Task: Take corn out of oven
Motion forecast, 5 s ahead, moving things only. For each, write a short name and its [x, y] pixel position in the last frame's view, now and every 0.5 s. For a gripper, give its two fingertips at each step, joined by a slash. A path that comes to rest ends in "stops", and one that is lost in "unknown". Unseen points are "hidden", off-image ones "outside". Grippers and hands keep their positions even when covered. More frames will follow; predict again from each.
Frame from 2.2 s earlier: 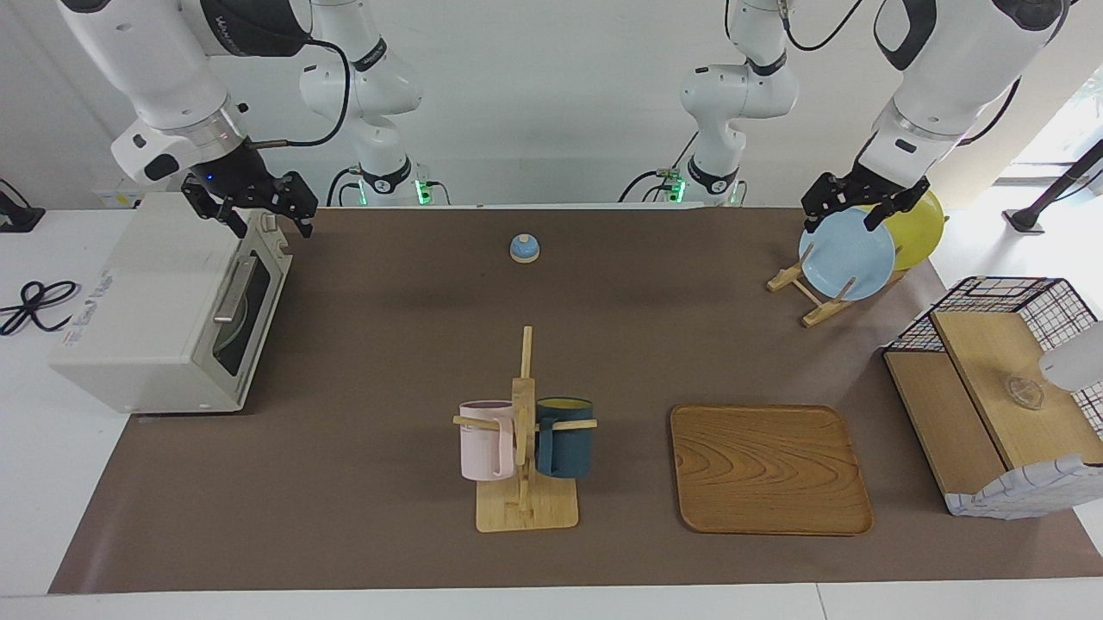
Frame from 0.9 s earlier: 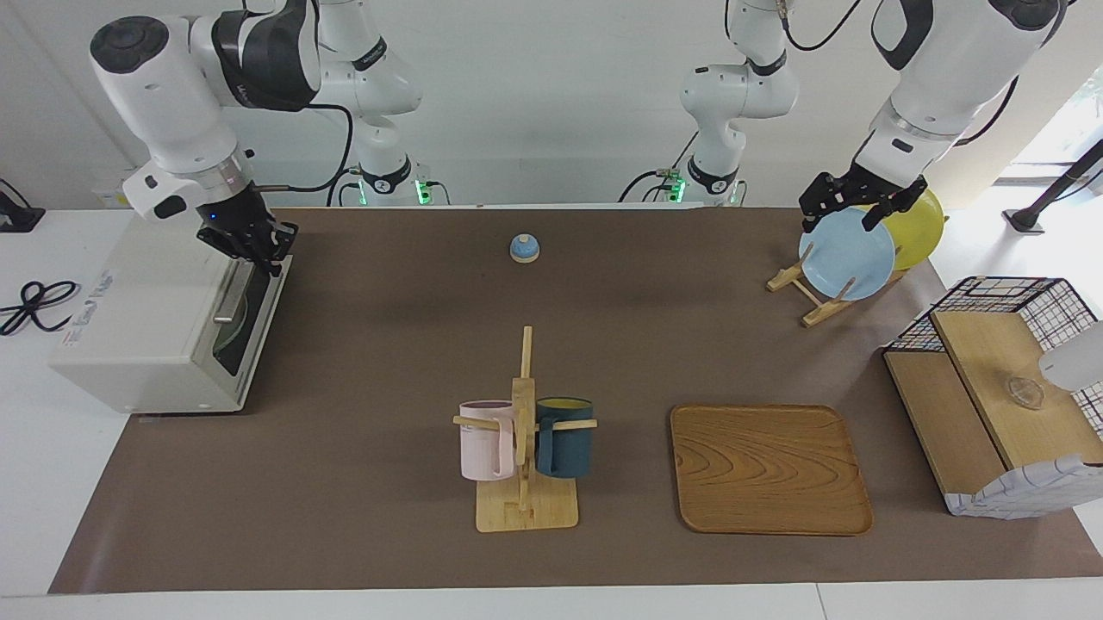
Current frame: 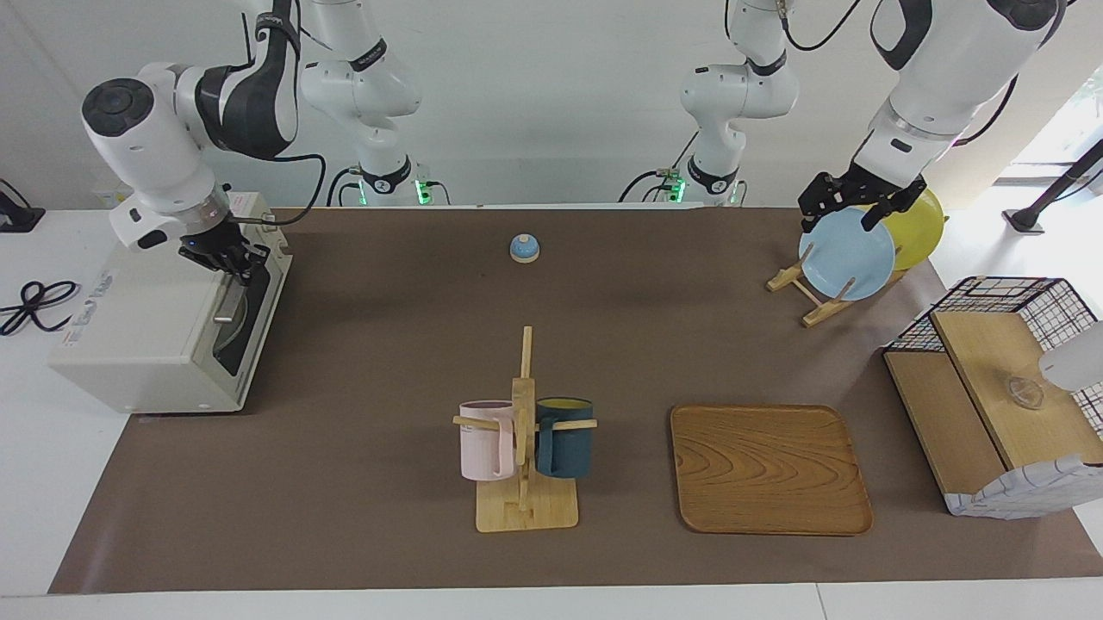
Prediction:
toaster oven door: [245, 312] [245, 312] [246, 312] [254, 313] [274, 320] [290, 330] [299, 337] stops
light green plate: hidden hidden hidden hidden [221, 320] [232, 323] [240, 324] stops
yellow corn cob: hidden hidden hidden hidden [218, 312] [232, 314] [245, 316] stops
robot's right gripper: [245, 282]/[246, 282] [236, 284]/[237, 284] [234, 284]/[234, 284] [253, 287]/[253, 287] [295, 302]/[295, 302] [333, 335]/[334, 335] [347, 354]/[347, 354] [366, 364]/[366, 364] [312, 321]/[343, 323] [267, 313]/[301, 317] [279, 320]/[305, 322]

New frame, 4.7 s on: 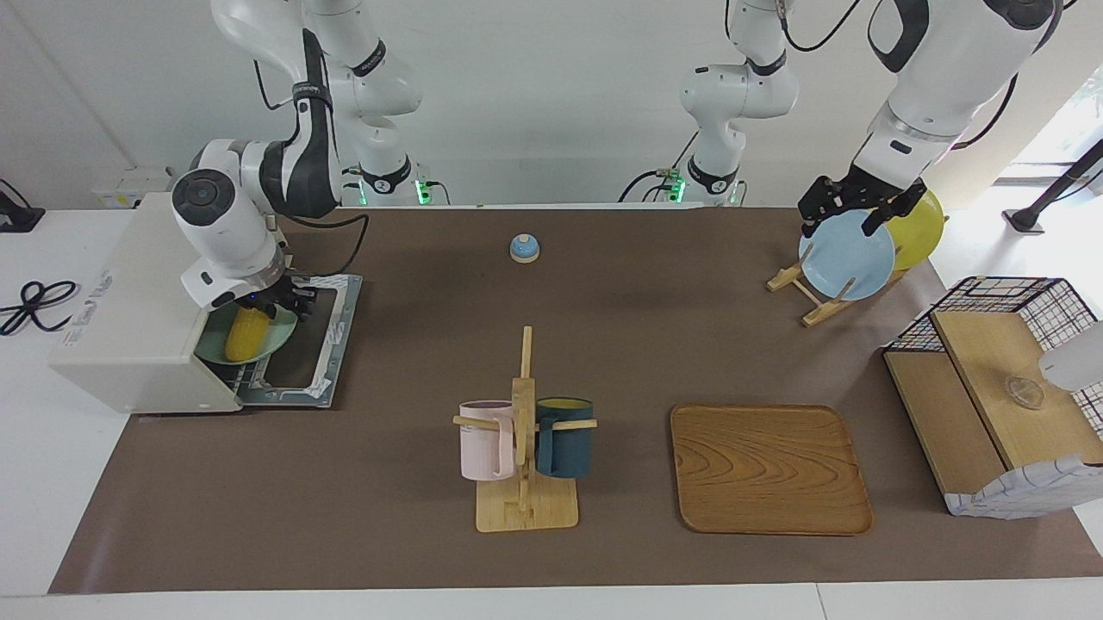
light green plate: [245, 325] [245, 325] [260, 320] [343, 315] [473, 307] [551, 328] stops
yellow corn cob: [252, 317] [253, 317] [262, 314] [331, 307] [460, 302] [543, 325] [556, 329] stops
robot's left gripper: [810, 234]/[866, 231] [810, 234]/[866, 231] [810, 234]/[867, 231] [811, 233]/[867, 231] [815, 234]/[871, 230] [822, 237]/[877, 233] [819, 242]/[873, 237] [755, 257]/[808, 254] [619, 276]/[669, 279] [547, 337]/[594, 342] [531, 346]/[575, 353]
robot's right gripper: [273, 315]/[302, 318] [286, 321]/[309, 323] [308, 312]/[309, 312] [388, 296]/[390, 296] [525, 291]/[527, 290] [591, 321]/[592, 321] [586, 322]/[608, 322] [500, 314]/[501, 314] [412, 326]/[412, 326] [366, 329]/[367, 329] [354, 330]/[355, 330]

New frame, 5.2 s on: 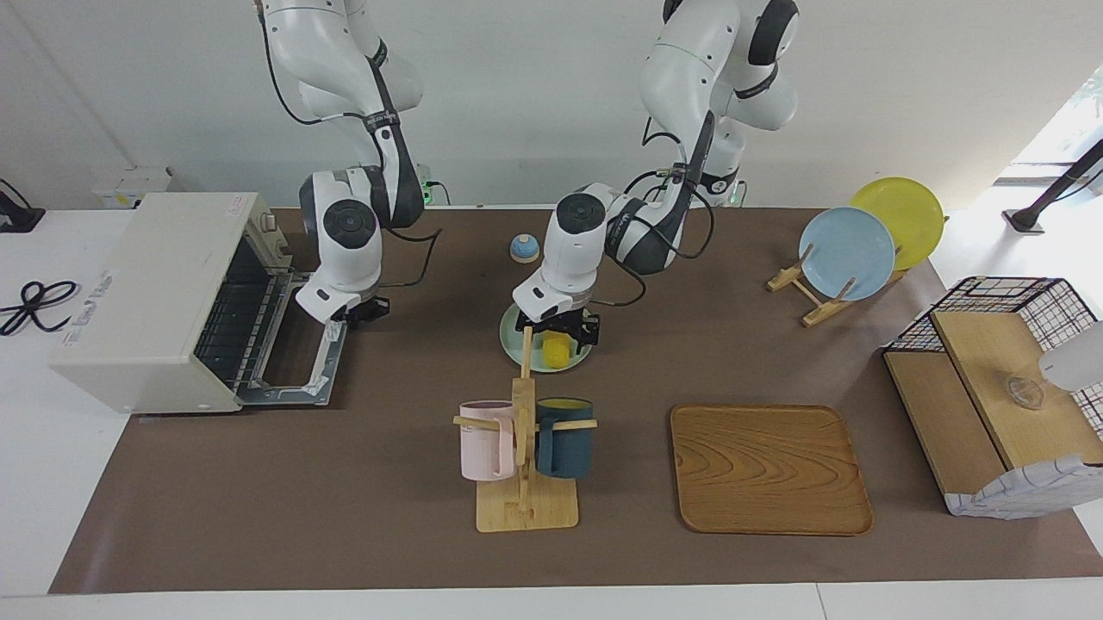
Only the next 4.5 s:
toaster oven door: [298, 336] [256, 315] [247, 312] stops
yellow corn cob: [553, 329] [560, 333] [645, 336] [749, 379] [786, 437] [784, 457] stops
robot's left gripper: [532, 345]/[576, 353] [542, 343]/[568, 347] [605, 350]/[629, 350] [756, 398]/[767, 398] [781, 471]/[792, 470] [774, 482]/[786, 482] [769, 469]/[820, 467] [806, 389]/[859, 384] [828, 250]/[882, 244] [820, 236]/[873, 231]
robot's right gripper: [352, 326]/[352, 326] [270, 283]/[271, 283] [246, 274]/[247, 274] [275, 239]/[286, 238] [262, 234]/[320, 230] [242, 235]/[304, 232] stops

